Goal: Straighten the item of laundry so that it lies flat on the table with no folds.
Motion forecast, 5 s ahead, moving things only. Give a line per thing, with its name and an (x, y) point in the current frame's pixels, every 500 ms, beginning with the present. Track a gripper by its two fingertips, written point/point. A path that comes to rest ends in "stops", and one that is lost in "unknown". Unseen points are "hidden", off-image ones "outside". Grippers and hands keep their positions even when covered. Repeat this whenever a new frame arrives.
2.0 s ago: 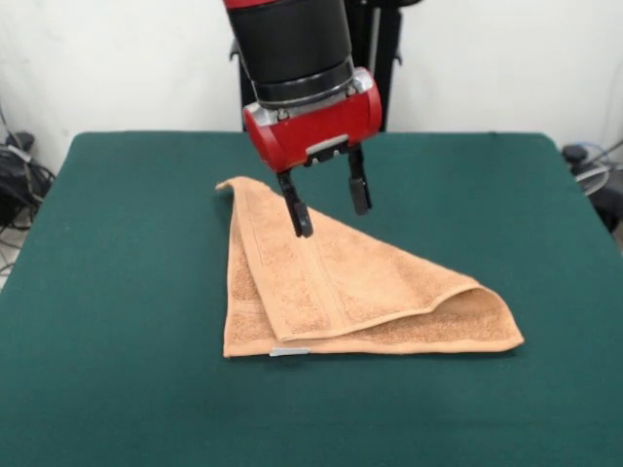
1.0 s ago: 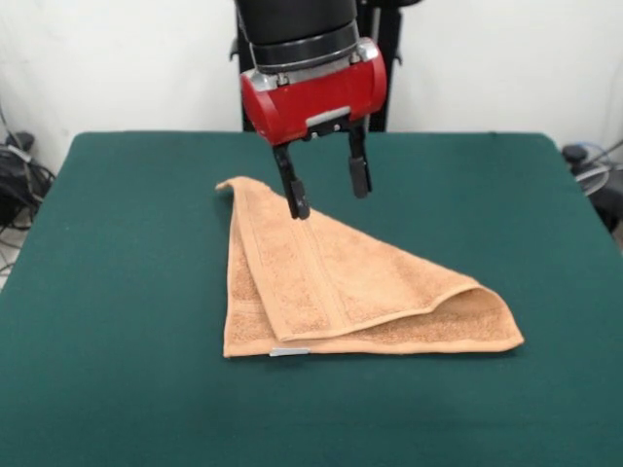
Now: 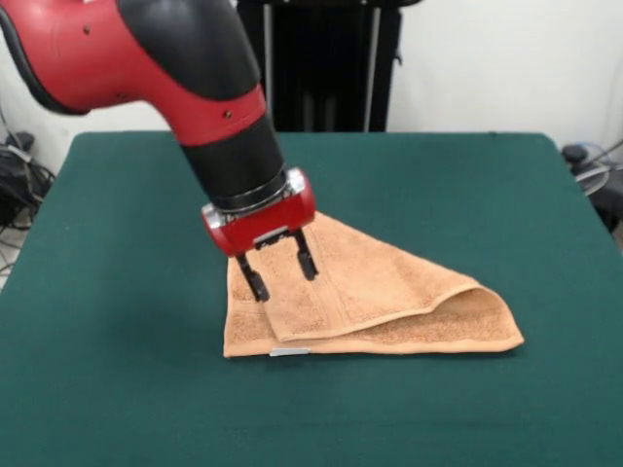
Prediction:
gripper: (314, 275)/(278, 292) (296, 282)/(263, 299) (291, 298)/(257, 314) (303, 316)/(269, 331) (308, 315)/(274, 330) (328, 302)/(296, 317) (342, 293)/(310, 309) (330, 297)/(330, 297) (330, 297)/(330, 297) (338, 268)/(338, 268) (364, 178)/(364, 178)

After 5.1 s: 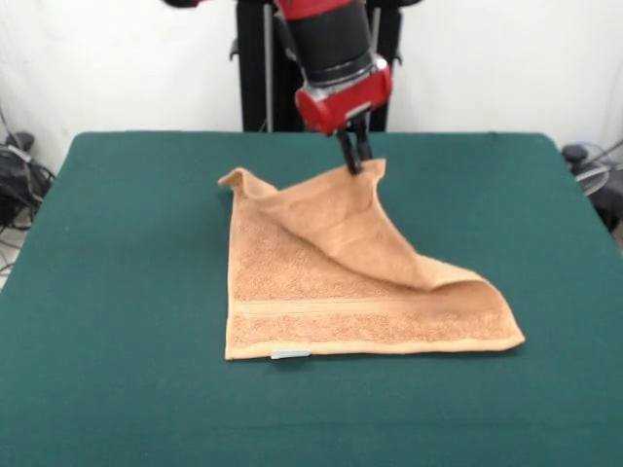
peach towel: (344, 274) (359, 252) (354, 232) (362, 200) stops
gripper: (362, 183)/(362, 183) (382, 136)/(382, 136) (392, 110)/(392, 110) (404, 85)/(404, 85) (410, 96)/(409, 96) (402, 121)/(377, 122) (398, 116)/(375, 121) (423, 51)/(399, 61) (441, 39)/(417, 49) (469, 39)/(442, 46) (488, 39)/(459, 44)

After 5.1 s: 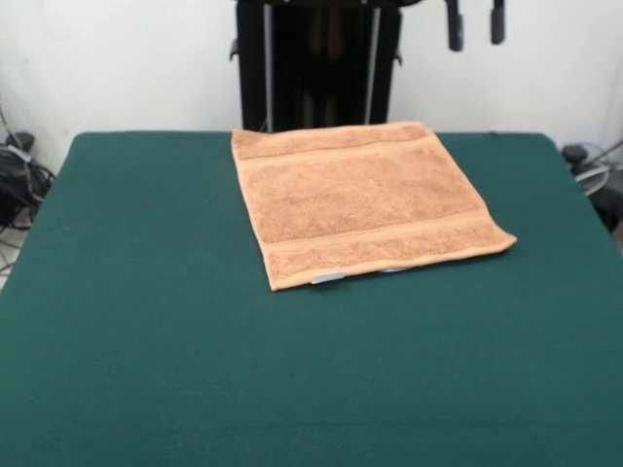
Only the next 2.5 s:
gripper: (495, 39)/(466, 44) (529, 34)/(501, 41) (554, 31)/(526, 38) (579, 13)/(553, 22) outside/(582, 0) outside

